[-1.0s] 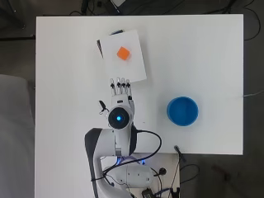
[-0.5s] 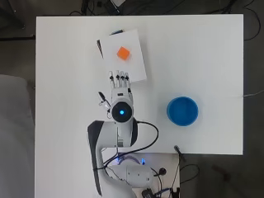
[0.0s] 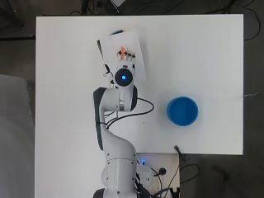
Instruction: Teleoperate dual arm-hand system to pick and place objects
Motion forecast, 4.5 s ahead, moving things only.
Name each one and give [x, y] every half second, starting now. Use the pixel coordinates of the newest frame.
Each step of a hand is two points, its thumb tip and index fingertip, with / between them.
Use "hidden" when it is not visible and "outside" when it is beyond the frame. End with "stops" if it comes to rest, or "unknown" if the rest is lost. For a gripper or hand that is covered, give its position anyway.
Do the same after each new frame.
orange cube: [123, 53] [123, 53] [125, 53] [149, 58] [172, 81] [180, 101] [178, 109] [179, 112] [182, 115] [185, 115]
white five-fingered robot hand: [106, 65]/[120, 50] [108, 60]/[123, 45] [116, 54]/[128, 44] [142, 58]/[153, 49] [164, 79]/[177, 72] [173, 97]/[186, 93] [171, 105]/[184, 102] [171, 104]/[189, 101] [161, 98]/[185, 91] [137, 88]/[159, 74]

